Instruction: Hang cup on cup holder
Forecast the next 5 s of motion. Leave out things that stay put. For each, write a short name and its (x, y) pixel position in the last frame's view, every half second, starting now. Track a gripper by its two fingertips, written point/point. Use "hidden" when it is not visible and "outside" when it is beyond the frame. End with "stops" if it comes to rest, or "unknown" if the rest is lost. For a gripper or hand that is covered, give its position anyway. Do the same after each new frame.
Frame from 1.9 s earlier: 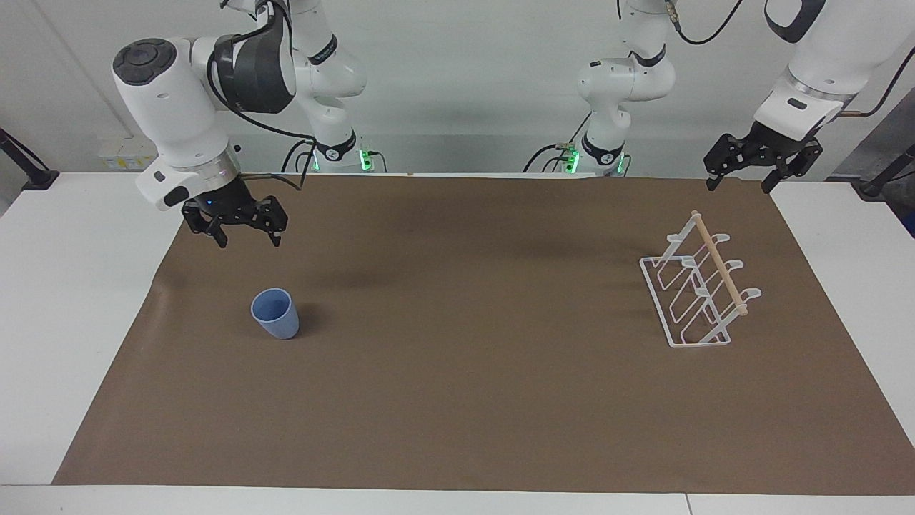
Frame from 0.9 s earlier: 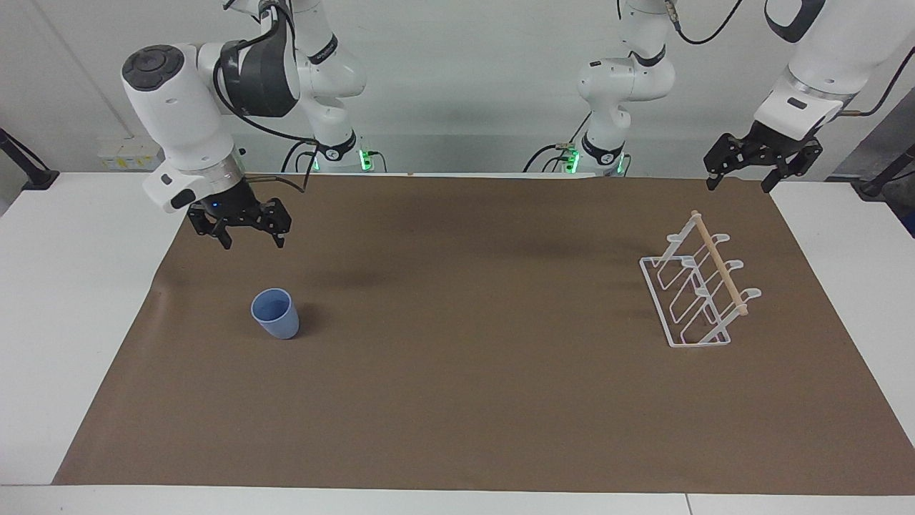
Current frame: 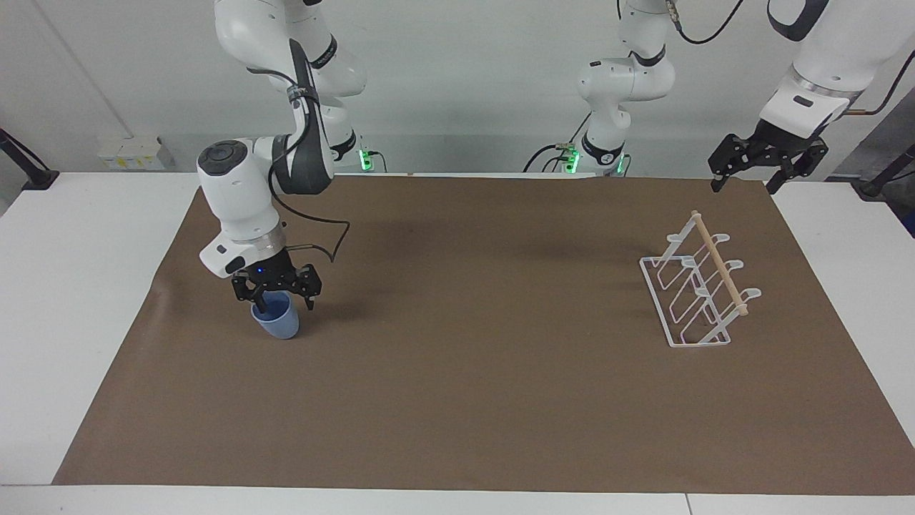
blue plastic cup: (276, 313) (276, 313) (277, 317) (274, 323) (271, 313) (252, 259) (261, 237) (328, 230) (421, 202) (471, 186) (514, 161)
robot's left gripper: (719, 188)/(770, 189) (718, 188)/(770, 189) (717, 188)/(769, 189) (715, 188)/(767, 189) (713, 188)/(765, 190) (709, 188)/(761, 190) (703, 187)/(755, 191) (701, 187)/(753, 191) (693, 186)/(746, 192) (670, 178)/(721, 198) (622, 165)/(664, 194)
robot's right gripper: (265, 310)/(309, 307) (270, 318)/(313, 315) (284, 321)/(302, 319) (288, 320)/(292, 320) (277, 300)/(280, 300) (268, 241)/(271, 241) (279, 230)/(282, 230) (348, 221)/(351, 220) (438, 190)/(440, 188) (494, 162)/(497, 160) (531, 136)/(534, 134)

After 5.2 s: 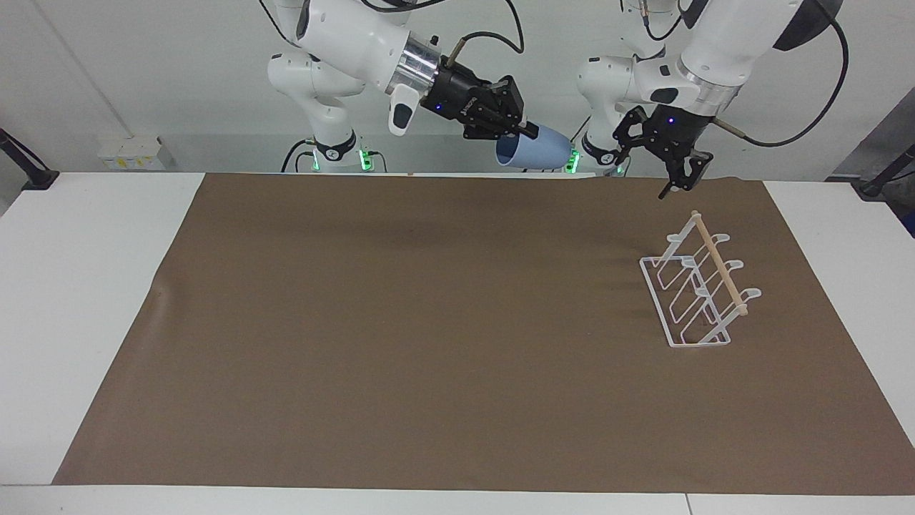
blue plastic cup: (533, 149) (553, 137) (553, 137) (552, 137) (552, 139) (552, 139) (555, 141) (574, 150) (602, 159) (696, 176) (698, 213)
robot's left gripper: (616, 160)/(652, 194) (606, 143)/(630, 181) (588, 131)/(607, 168) (545, 133)/(563, 169) (537, 131)/(554, 166) (538, 137)/(552, 166) (540, 138)/(554, 167) (571, 152)/(587, 179) (636, 163)/(658, 187) (691, 176)/(713, 197) (700, 205)/(714, 230)
robot's right gripper: (546, 130)/(548, 128) (550, 128)/(552, 126) (550, 128)/(552, 127) (550, 130)/(551, 128) (549, 131)/(551, 129) (550, 130)/(552, 128) (539, 135)/(558, 120) (526, 145)/(553, 122) (488, 185)/(525, 158) (439, 208)/(478, 190) (376, 214)/(418, 204)

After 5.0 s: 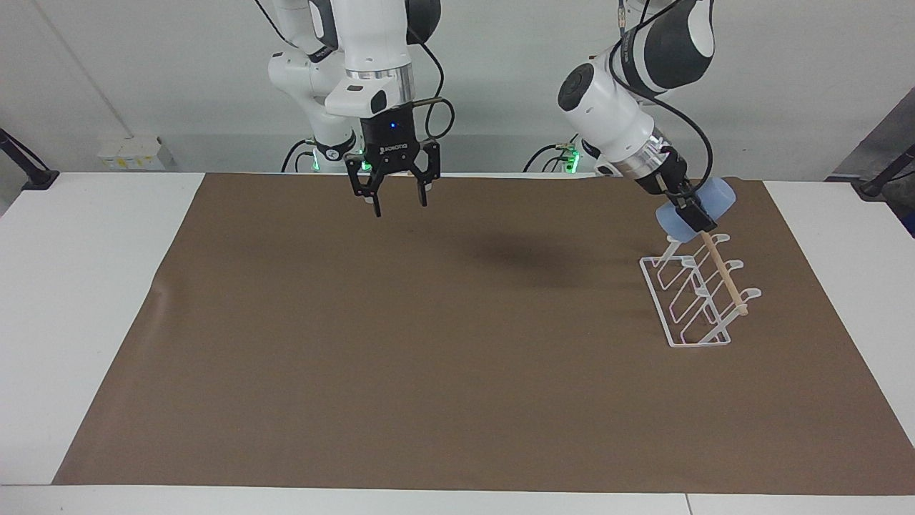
blue plastic cup: (696, 210) (714, 241) (721, 264) (725, 279) (694, 306) (686, 309) stops
robot's left gripper: (700, 202)/(714, 227) (718, 235)/(731, 261) (724, 257)/(737, 284) (727, 272)/(738, 299) (729, 273)/(742, 303) (728, 270)/(741, 303) (711, 246)/(734, 278) (673, 218)/(712, 242) (664, 204)/(712, 221) (696, 192)/(748, 205) (718, 187)/(773, 198)
robot's right gripper: (381, 213)/(423, 203) (329, 219)/(373, 214) (318, 220)/(362, 216) (290, 222)/(332, 219) (251, 226)/(292, 222) (219, 230)/(260, 224) (222, 228)/(263, 225) (216, 224)/(268, 222) stops

